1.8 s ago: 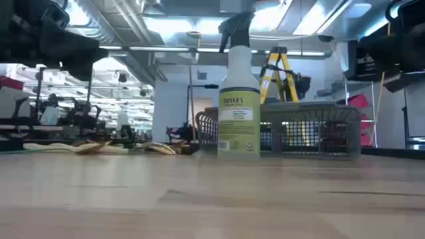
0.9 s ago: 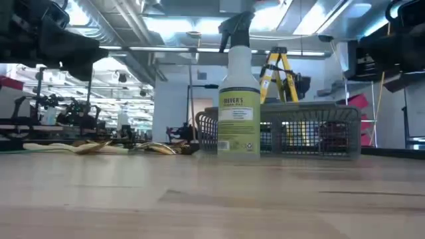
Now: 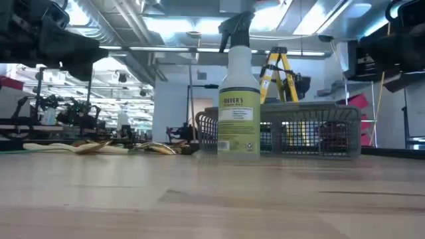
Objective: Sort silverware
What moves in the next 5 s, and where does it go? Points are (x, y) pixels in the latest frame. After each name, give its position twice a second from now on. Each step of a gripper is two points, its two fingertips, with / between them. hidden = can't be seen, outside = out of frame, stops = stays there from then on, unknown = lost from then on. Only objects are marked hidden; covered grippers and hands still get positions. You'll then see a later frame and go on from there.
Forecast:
left gripper: (100, 43)/(108, 53) (100, 43)/(108, 53) (100, 43)/(108, 53) (100, 43)/(108, 53) (100, 42)/(109, 52) (99, 40)/(109, 51) (98, 41)/(107, 52) (99, 39)/(109, 49) (103, 42)/(111, 52) (108, 43)/(115, 53) (121, 14)/(126, 27)
right gripper: (361, 41)/(359, 45) (361, 41)/(359, 45) (361, 41)/(359, 45) (361, 41)/(359, 46) (354, 49)/(352, 53) (350, 47)/(348, 51) (349, 42)/(347, 46) (347, 44)/(345, 48) (346, 44)/(345, 48) (345, 45)/(344, 49) (344, 49)/(343, 53)

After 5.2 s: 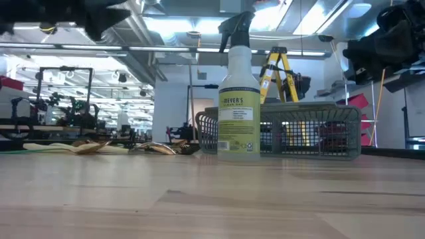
spray bottle with yellow-green label: (239, 92) (239, 92) (239, 92) (239, 92) (240, 92) (240, 92) (240, 92) (242, 88) (224, 23) (53, 11) hidden
left gripper: (127, 0)/(131, 13) (170, 0)/(173, 9) (196, 21)/(189, 39) (217, 35)/(206, 52) (238, 48)/(222, 65) (254, 49)/(236, 65) (258, 52)/(242, 62) (258, 47)/(244, 58) outside outside outside

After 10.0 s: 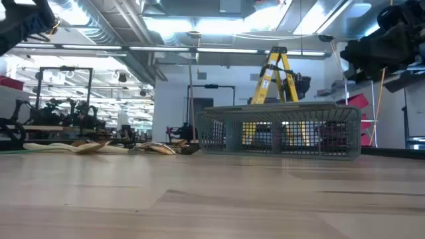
gray plastic cutlery basket: (279, 131) (279, 131) (279, 131) (279, 131) (279, 131) (279, 131) (279, 127) (282, 114) (284, 102) (285, 95) (285, 92)
left gripper: outside outside outside (279, 78)/(274, 68) (274, 107)/(276, 87) (269, 126)/(273, 103) (266, 113)/(268, 104) (269, 89)/(270, 82) (272, 66)/(273, 60) (273, 55)/(274, 51) (273, 53)/(273, 49)
right gripper: (341, 52)/(340, 56) (341, 52)/(340, 56) (339, 47)/(339, 50) (341, 27)/(341, 31) (342, 31)/(341, 34) (342, 31)/(341, 34) (343, 32)/(342, 36) (345, 28)/(344, 32) (348, 24)/(346, 28) outside outside

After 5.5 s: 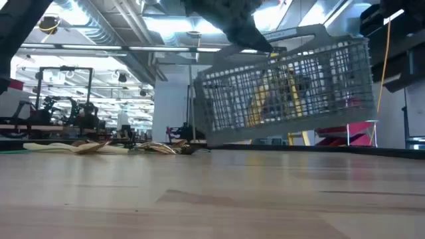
gray plastic cutlery basket: (285, 90) (293, 93) (300, 97) (301, 107) (297, 114) stops
left gripper: (272, 51)/(272, 48) (278, 56)/(279, 52) (284, 61)/(285, 57) (287, 66)/(289, 62) (290, 50)/(292, 44) (283, 19)/(286, 12) (273, 21)/(277, 15) (236, 47)/(240, 41) (196, 79)/(200, 74) (157, 111)/(159, 107) (148, 130)/(151, 129)
right gripper: outside outside outside outside outside outside (348, 10)/(347, 14) (330, 17)/(329, 20) (326, 16)/(325, 19) (323, 14)/(321, 18) (319, 18)/(318, 21)

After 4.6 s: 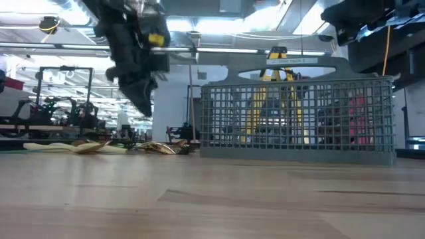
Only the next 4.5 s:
green-handled metal utensil: (150, 147) (150, 147) (150, 147) (150, 147) (150, 147) (150, 147) (151, 146) (151, 146) (159, 116) (171, 69)
left gripper: (149, 117)/(151, 114) (148, 134)/(151, 132) (148, 139)/(151, 138) (147, 140)/(151, 138) (144, 141)/(151, 138) (140, 144)/(148, 142) (142, 147)/(148, 145) (144, 147)/(147, 146) (153, 120)/(156, 118) (175, 67)/(177, 64)
right gripper: (322, 14)/(321, 17) (318, 19)/(317, 22) (319, 15)/(317, 18) (321, 7)/(320, 11) (323, 3)/(322, 7) stops

